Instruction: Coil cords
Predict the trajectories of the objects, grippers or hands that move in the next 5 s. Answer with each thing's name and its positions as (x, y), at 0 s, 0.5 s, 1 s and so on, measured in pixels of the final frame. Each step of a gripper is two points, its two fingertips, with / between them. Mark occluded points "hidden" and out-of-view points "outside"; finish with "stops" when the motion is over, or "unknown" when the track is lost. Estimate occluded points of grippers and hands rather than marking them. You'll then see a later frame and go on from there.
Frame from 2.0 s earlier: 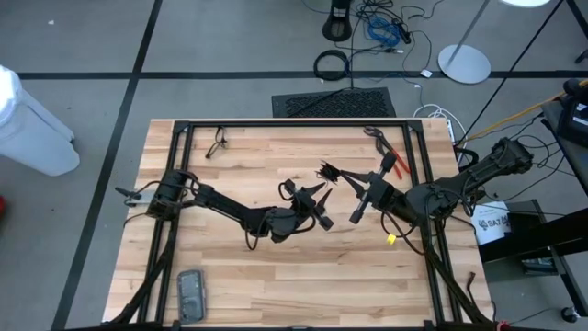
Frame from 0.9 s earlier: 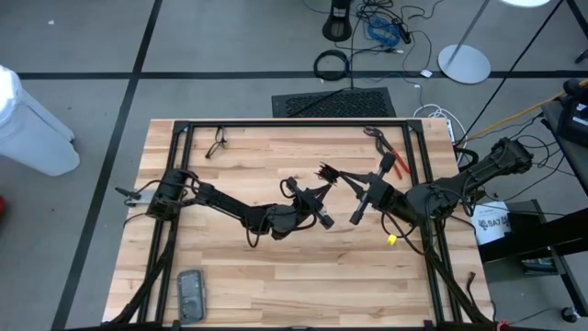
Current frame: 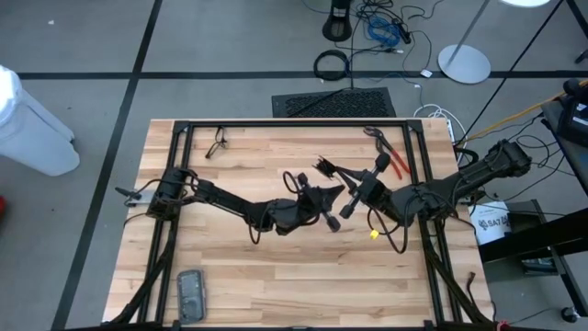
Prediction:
black wire spool: (325, 167) (323, 173) (322, 177) (321, 181) (321, 187) (321, 199) (321, 210) (325, 212) stops
robot's left gripper: (343, 186)/(343, 186) (343, 189)/(343, 189) (337, 193)/(337, 193) (319, 189)/(319, 189) (297, 185)/(297, 185) (296, 196)/(296, 196) (304, 208)/(305, 209) (306, 213)/(307, 215) (307, 216)/(308, 218) (308, 225)/(308, 228) (308, 239)/(309, 242)
robot's right gripper: (336, 168)/(336, 168) (334, 173)/(334, 173) (332, 177)/(332, 177) (332, 179)/(332, 179) (330, 186)/(330, 186) (327, 199)/(327, 199) (329, 204)/(329, 204) stops

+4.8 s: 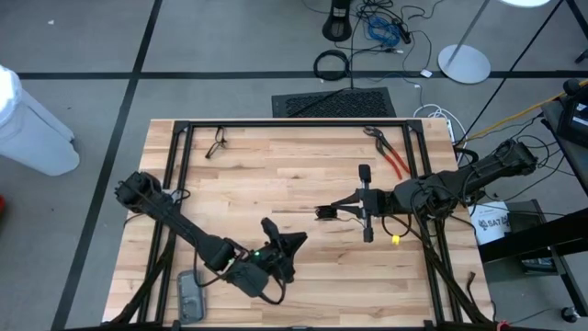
black wire spool: (326, 212) (326, 210) (327, 210) (327, 210) (328, 209) (317, 206) (314, 202) (311, 207) (307, 218) stops
robot's left gripper: (306, 232)/(306, 235) (312, 234)/(313, 237) (312, 218)/(316, 226) (320, 207)/(326, 221) (323, 211)/(323, 212) (315, 213)/(315, 213) (302, 206)/(302, 206) (309, 211)/(309, 211) (301, 222)/(301, 222) (299, 227)/(299, 228) (300, 226)/(299, 233)
robot's right gripper: (331, 205)/(331, 205) (331, 203)/(331, 203) (331, 203)/(331, 203) (331, 203)/(331, 203) (331, 203)/(331, 203) (333, 206)/(333, 203) (338, 206)/(338, 202) (343, 205)/(343, 201) stops

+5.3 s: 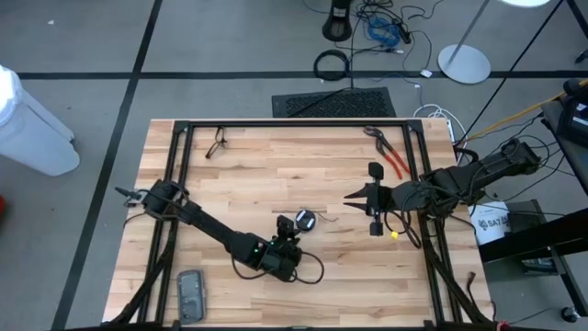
robot's left gripper: (300, 230)/(298, 238) (291, 215)/(293, 224) (272, 202)/(272, 203) (237, 203)/(237, 203) (240, 207)/(240, 208) (242, 204)/(242, 205) (235, 206)/(235, 206) (228, 204)/(228, 204) (226, 203)/(226, 203) (227, 197)/(227, 197) (229, 193)/(229, 193)
robot's right gripper: (344, 203)/(344, 199) (345, 204)/(345, 200) (350, 206)/(350, 206) (366, 212)/(366, 212) (360, 222)/(360, 222) (357, 216)/(357, 216) (359, 216)/(359, 216) (366, 213)/(366, 213) (369, 210)/(369, 210) (369, 205)/(369, 205) (369, 199)/(369, 199)

